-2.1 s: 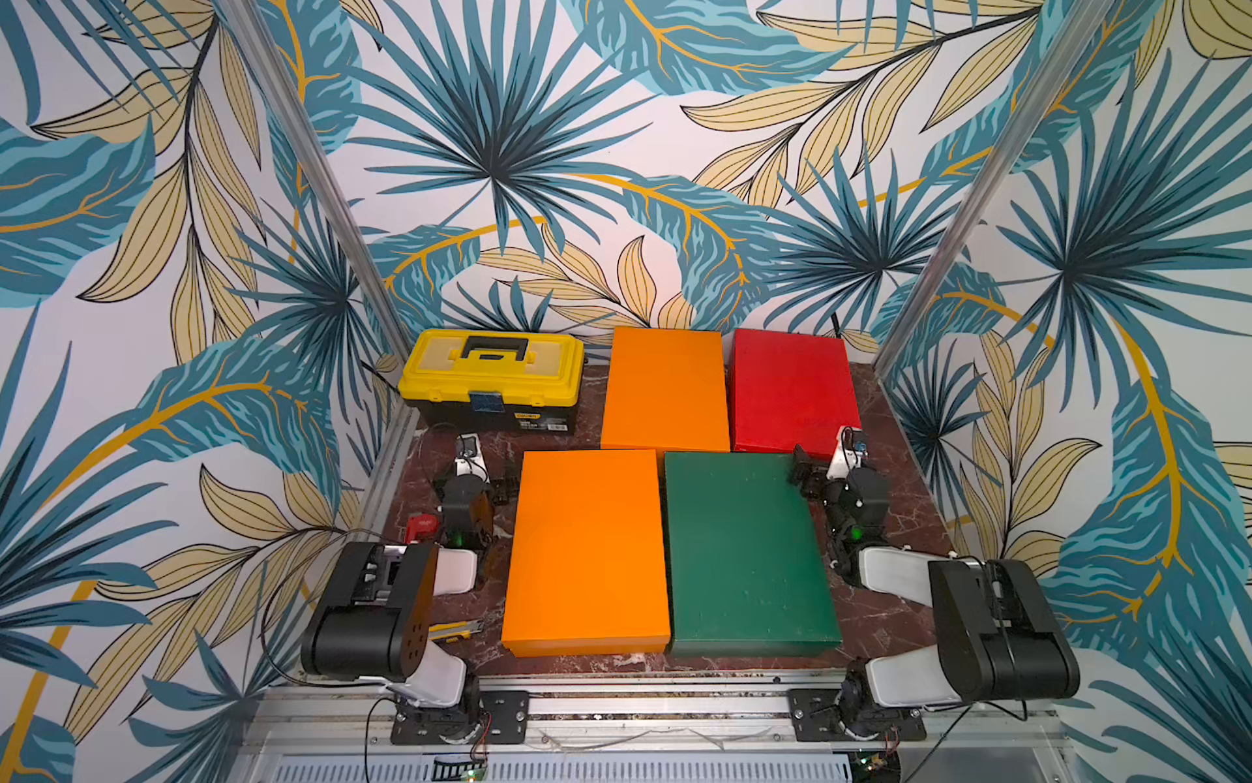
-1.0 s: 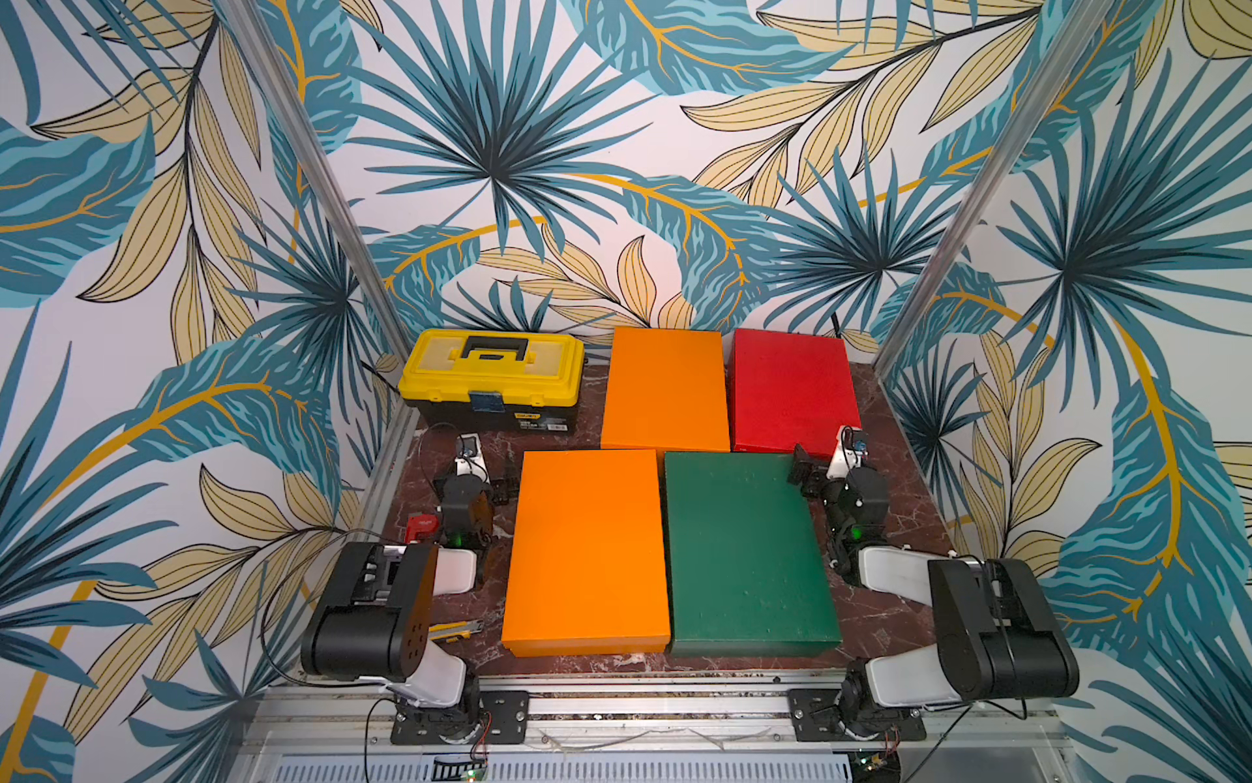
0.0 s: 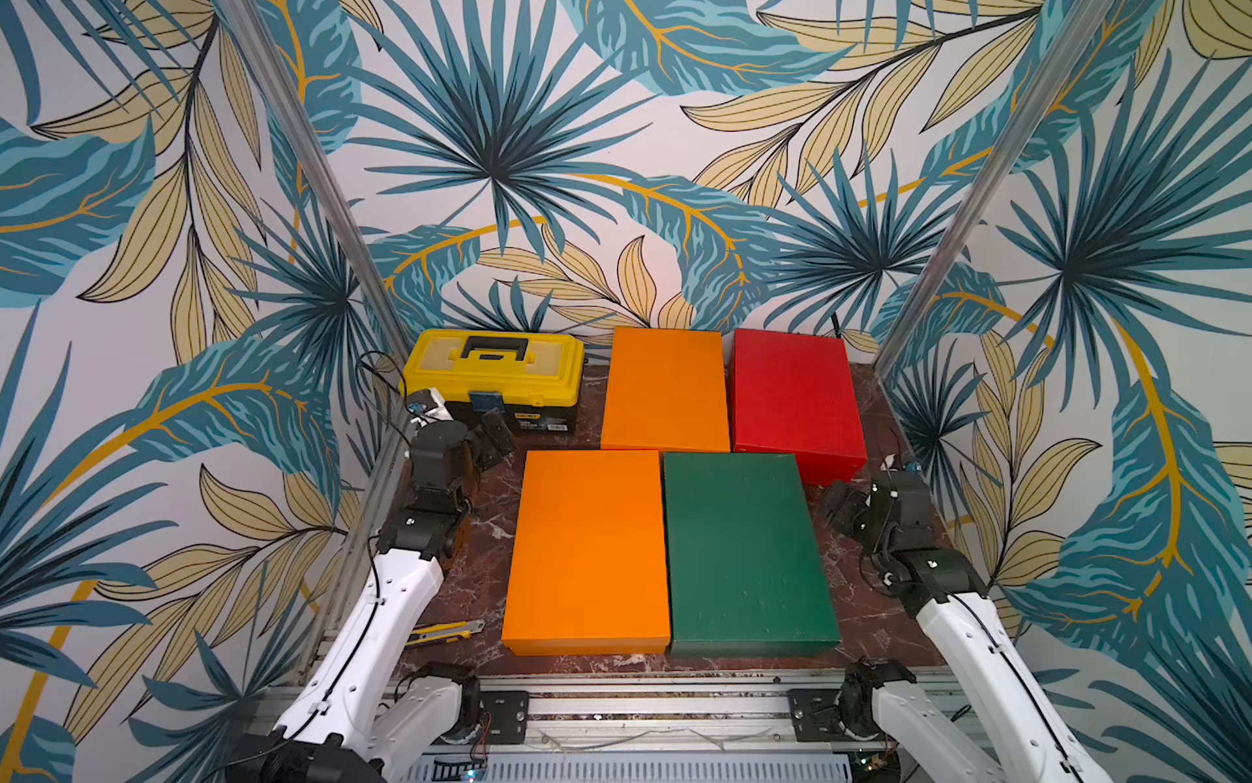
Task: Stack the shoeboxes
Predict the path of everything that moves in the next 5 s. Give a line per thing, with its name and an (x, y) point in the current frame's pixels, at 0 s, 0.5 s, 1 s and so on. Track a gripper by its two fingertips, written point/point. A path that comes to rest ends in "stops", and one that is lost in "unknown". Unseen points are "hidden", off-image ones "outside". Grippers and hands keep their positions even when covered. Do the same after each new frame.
green shoebox: (745, 552) (745, 552) (745, 552) (734, 552) (728, 552) (731, 552) (733, 550) (732, 547) (734, 540) (731, 514) (715, 467)
orange shoebox: (587, 552) (587, 552) (587, 552) (576, 552) (563, 553) stops
robot's left gripper: (446, 438)/(495, 413) (537, 439)/(578, 421) (597, 479)/(640, 468) (649, 510)/(692, 501) (643, 515)/(688, 506) (657, 516)/(702, 509) (657, 524)/(701, 517) (659, 521)/(702, 513) (660, 504)/(703, 494) (657, 479)/(702, 468) (635, 437)/(681, 427)
robot's right gripper: (828, 490)/(879, 516) (806, 518)/(852, 542) (793, 542)/(831, 563) (767, 536)/(798, 553) (766, 529)/(799, 547) (769, 519)/(802, 539) (763, 521)/(791, 540) (769, 518)/(789, 533) (784, 501)/(799, 515) (786, 475)/(800, 488) (765, 433)/(779, 445)

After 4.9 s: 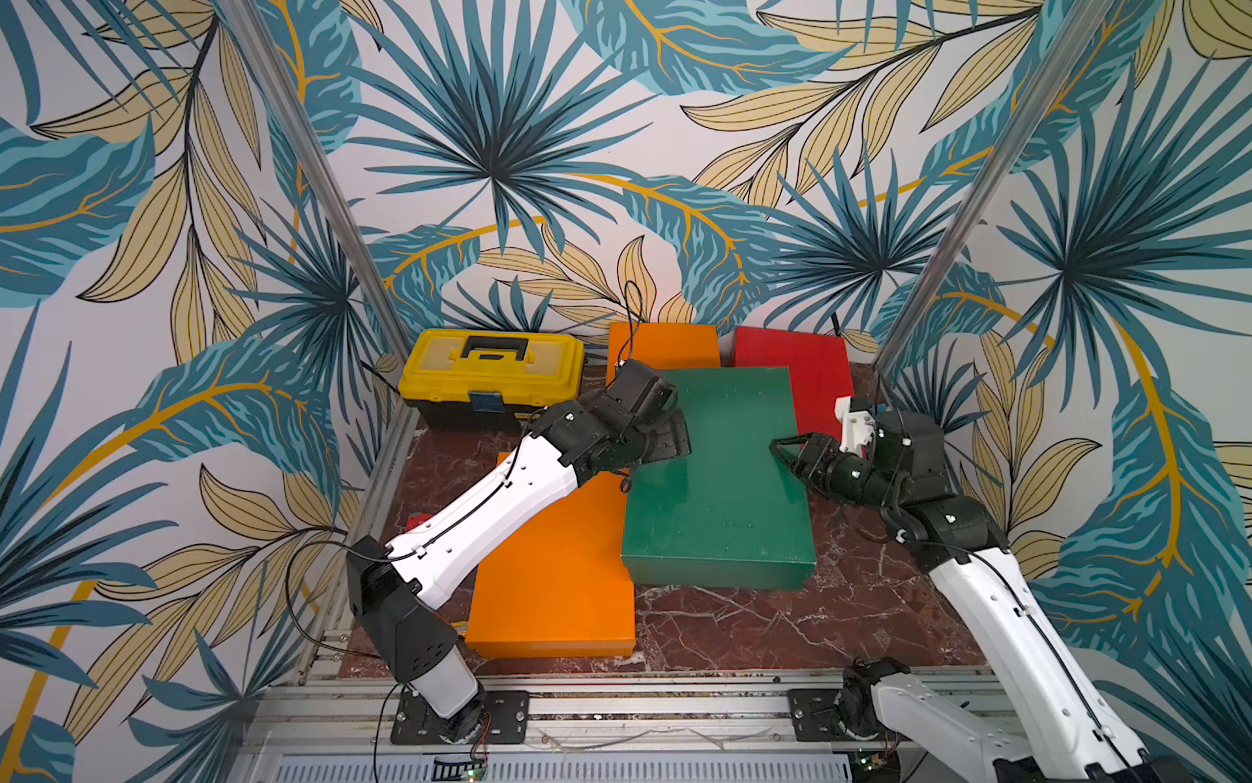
green shoebox: (722, 478) (693, 429) (681, 398) (682, 386) (683, 374) (677, 372) (671, 372) (668, 368) stops
robot's left gripper: (642, 447)/(688, 437) (619, 403)/(661, 390) (610, 368)/(646, 350) (615, 349)/(651, 329) (614, 350)/(652, 329) (609, 342)/(651, 322) (610, 394)/(655, 379) (621, 419)/(664, 407) (625, 408)/(667, 396) (569, 426)/(617, 412) (507, 492)/(558, 471)
robot's right gripper: (772, 445)/(786, 457) (739, 394)/(752, 406) (718, 351)/(732, 362) (718, 339)/(733, 353) (715, 326)/(734, 348) (711, 339)/(734, 361) (731, 379)/(759, 399) (717, 408)/(747, 423) (715, 411)/(746, 426) (687, 471)/(723, 478) (630, 540)/(668, 536)

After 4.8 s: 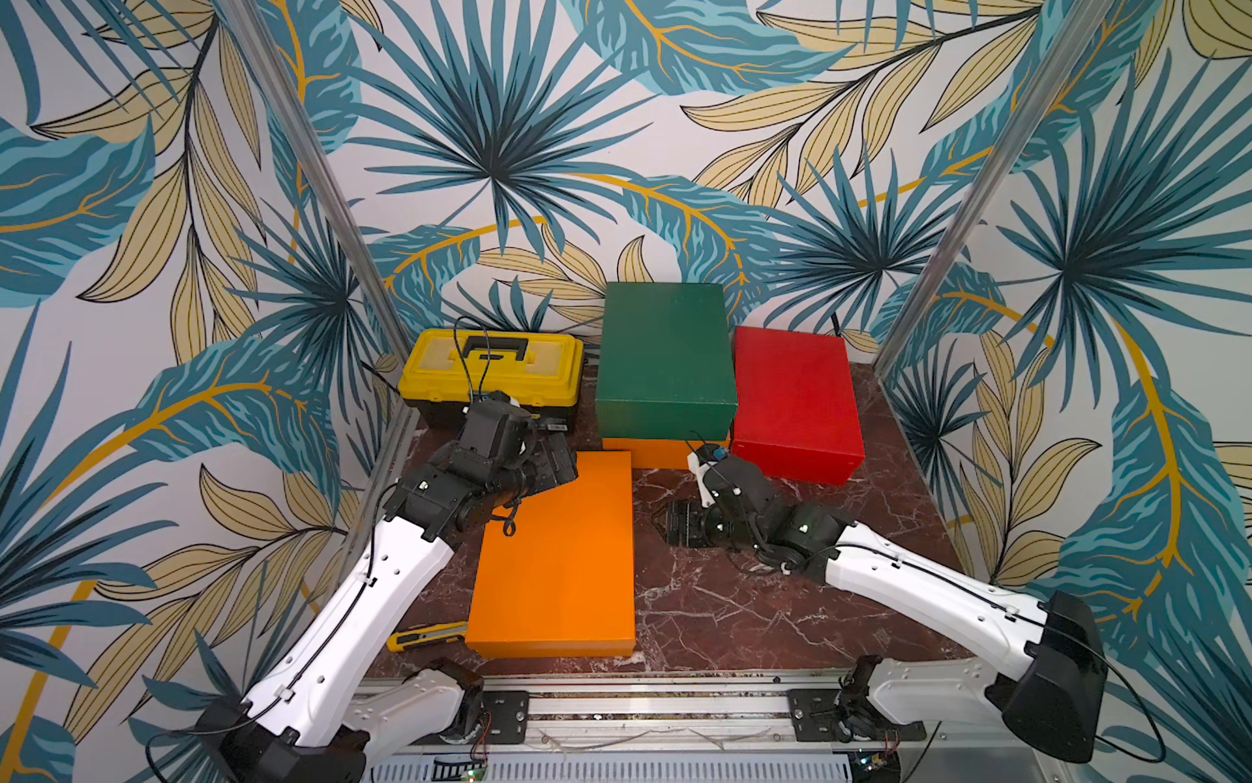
orange shoebox: (558, 554) (558, 554) (560, 554) (576, 554) (598, 553) (612, 546) (613, 547) (605, 549) (602, 542) (600, 519) (607, 476)
robot's left gripper: (522, 473)/(573, 454) (488, 514)/(536, 487) (476, 547)/(520, 513) (499, 564)/(538, 530) (525, 561)/(564, 530) (546, 549)/(585, 522) (550, 547)/(591, 521) (538, 556)/(581, 528) (533, 548)/(578, 520) (528, 526)/(575, 499) (528, 488)/(577, 463)
robot's right gripper: (654, 517)/(692, 517) (614, 554)/(653, 549) (604, 554)/(643, 552) (606, 548)/(647, 548) (644, 546)/(688, 550) (643, 548)/(680, 552) (648, 550)/(679, 554) (642, 556)/(667, 557) (642, 549)/(665, 549) (644, 529)/(666, 528) (651, 496)/(674, 493)

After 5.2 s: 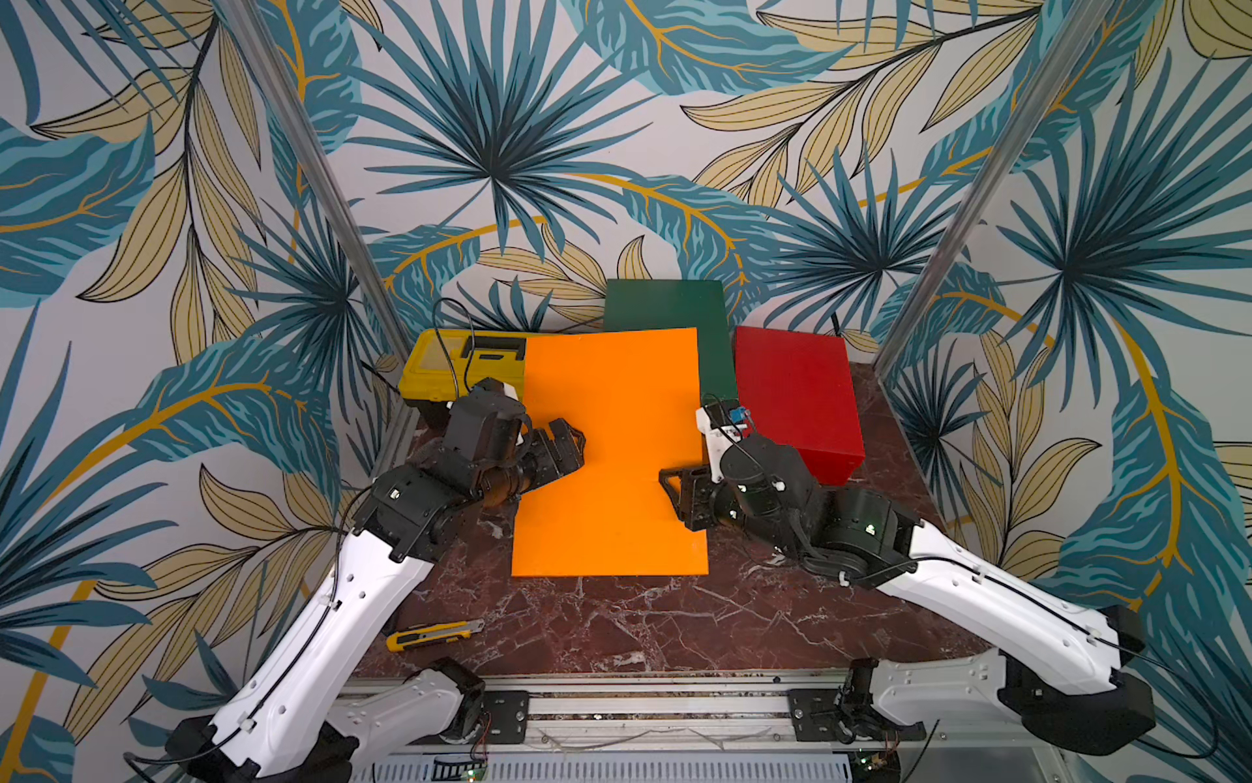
orange shoebox: (612, 454) (631, 387) (656, 318) (664, 308) (663, 302) (666, 307) (667, 311) stops
robot's left gripper: (534, 464)/(585, 440) (547, 392)/(601, 371) (574, 314)/(629, 295) (596, 281)/(641, 260) (595, 274)/(634, 250) (599, 279)/(637, 257) (599, 293)/(635, 271) stops
robot's right gripper: (660, 478)/(683, 474) (677, 418)/(701, 416) (699, 351)/(722, 353) (707, 308)/(726, 314) (707, 294)/(723, 302) (706, 287)/(734, 305) (712, 286)/(743, 306) (736, 267)/(753, 277) (730, 267)/(735, 270) (732, 280)/(733, 281) (738, 289)/(739, 290)

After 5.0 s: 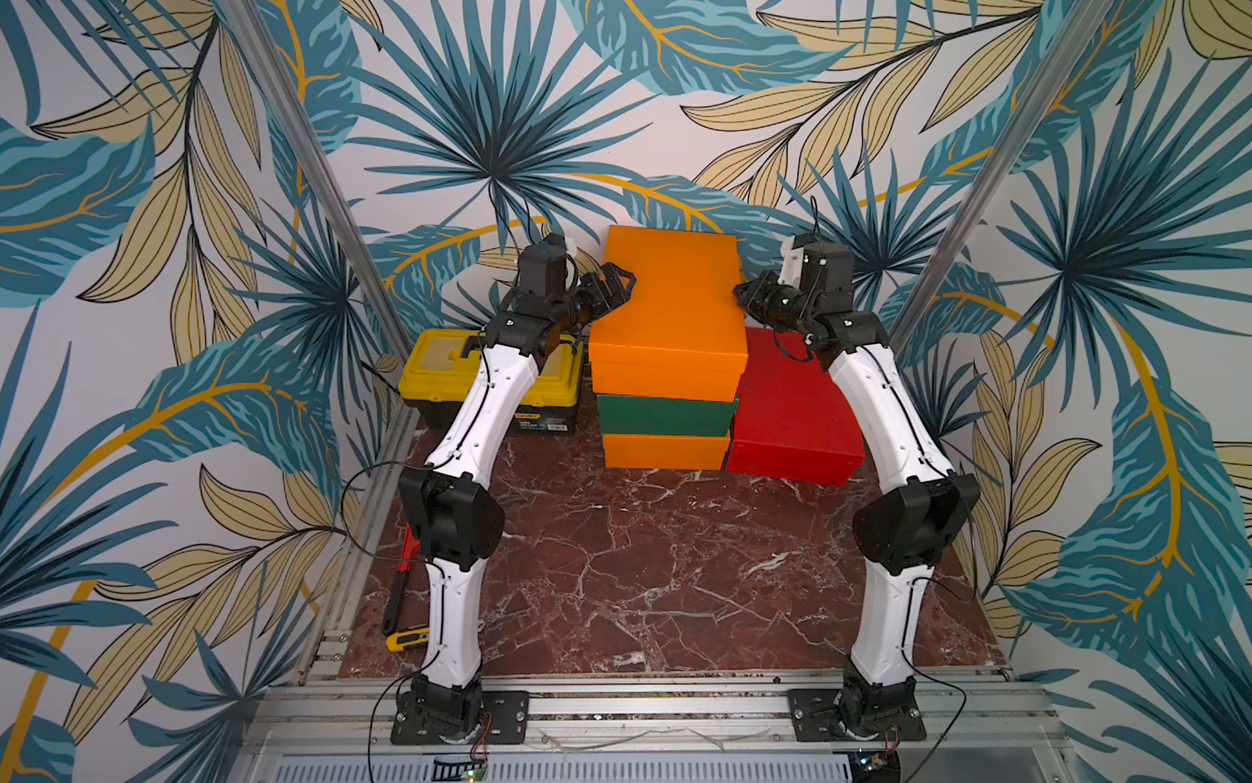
green shoebox: (667, 358) (667, 358) (667, 358) (667, 358) (665, 354) (665, 354) (667, 358) (662, 374) (657, 386) stops
orange shoebox: (669, 317) (673, 317) (675, 317) (674, 317) (669, 313) (669, 313) (670, 317) (664, 331) (659, 343) stops
orange shoebox: (665, 397) (665, 397) (665, 397) (665, 397) (665, 397) (665, 397) (667, 399) (662, 415) (655, 427) stops
robot's left gripper: (598, 301)/(633, 278) (578, 278)/(618, 254) (550, 393)/(588, 375) (548, 443)/(586, 424) (561, 475)/(594, 452) (569, 465)/(599, 441) (573, 468)/(604, 445) (564, 489)/(598, 465) (553, 493)/(588, 469) (532, 475)/(575, 454) (605, 446)/(661, 448)
robot's right gripper: (738, 288)/(738, 289) (760, 299)/(761, 300) (767, 390)/(768, 391) (748, 404)/(749, 404) (739, 383)/(740, 384) (732, 397)/(732, 398) (728, 417)/(728, 418) (725, 442)/(726, 443) (726, 470)/(727, 471) (768, 435)/(771, 437) (816, 415)/(847, 435)

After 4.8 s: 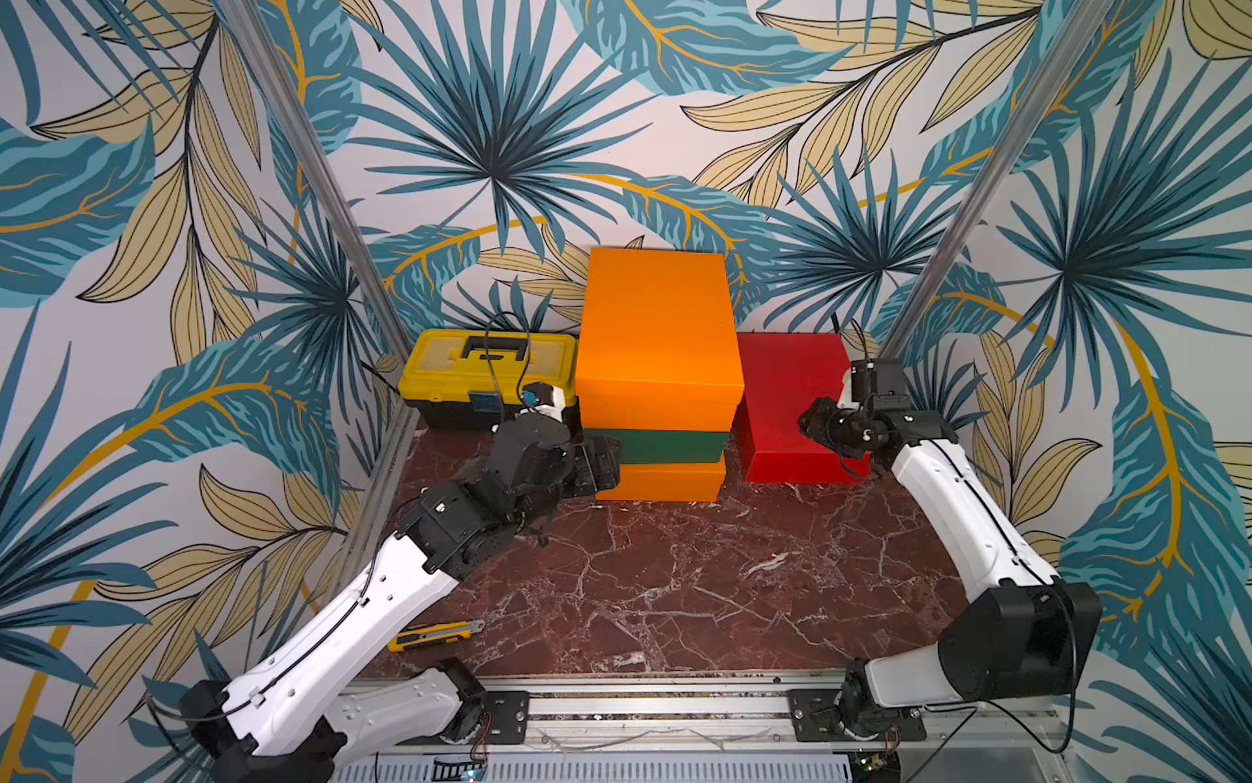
robot's left gripper: (568, 455)/(619, 446) (656, 428)/(716, 441) (738, 439)/(797, 462) (775, 461)/(829, 485) (758, 463)/(809, 476) (743, 466)/(793, 472) (763, 455)/(812, 458) (760, 460)/(808, 462) (750, 445)/(800, 449) (744, 434)/(795, 436) (748, 429)/(797, 430)
robot's right gripper: (802, 419)/(825, 432) (831, 408)/(865, 435) (858, 403)/(890, 431) (867, 406)/(892, 433) (860, 411)/(880, 437) (857, 407)/(876, 430) (847, 412)/(868, 433) (847, 421)/(866, 442) stops

